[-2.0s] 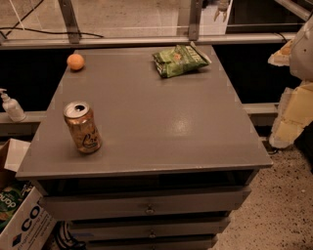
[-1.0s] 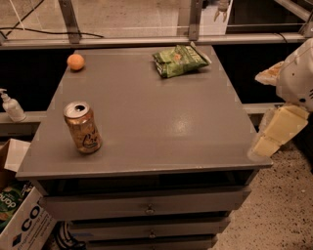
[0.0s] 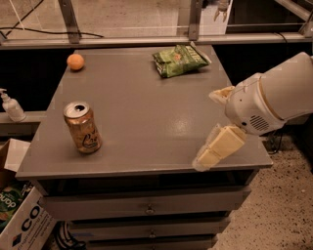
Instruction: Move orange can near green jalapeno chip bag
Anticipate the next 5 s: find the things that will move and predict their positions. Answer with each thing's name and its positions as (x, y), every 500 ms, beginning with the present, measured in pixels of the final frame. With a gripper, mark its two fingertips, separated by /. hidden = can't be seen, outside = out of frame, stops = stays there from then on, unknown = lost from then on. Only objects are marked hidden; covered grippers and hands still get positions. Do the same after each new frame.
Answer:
orange soda can: (83, 128) (83, 128) (83, 128) (83, 128) (83, 128) (83, 128) (83, 128) (82, 128) (81, 128) (93, 124) (131, 115)
robot gripper with yellow fingers: (197, 167)/(210, 95) (180, 162)/(199, 93) (157, 155)/(180, 89) (133, 151)/(158, 88) (112, 157)/(136, 95) (96, 162)/(118, 99) (80, 161)/(103, 99) (76, 153)/(94, 107) (72, 145)/(84, 116) (86, 138)/(97, 112) (123, 129)/(135, 106)

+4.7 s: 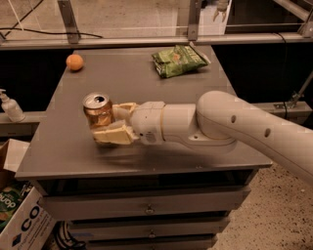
orange soda can: (100, 120) (146, 113) (161, 111) (165, 98) (179, 79) (198, 63) (206, 62) (208, 63) (204, 64) (201, 65) (198, 66)
robot gripper with yellow fingers: (93, 134)/(104, 108) (138, 127)/(150, 104) (153, 124)/(165, 103) (156, 111)/(169, 91) (169, 91)/(183, 73) (186, 73)/(202, 58) (194, 70)/(210, 58) (196, 69)/(211, 60) (193, 70)/(208, 61) (190, 72)/(204, 61) (187, 73)/(201, 62)

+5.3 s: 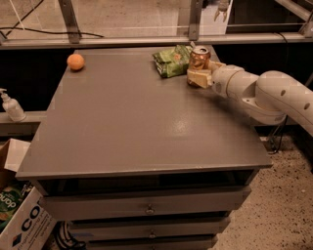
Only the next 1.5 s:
robot gripper with yellow fingers: (188, 73)/(202, 62) (188, 77)/(210, 60) (182, 85)/(226, 57) (189, 90)/(230, 57)

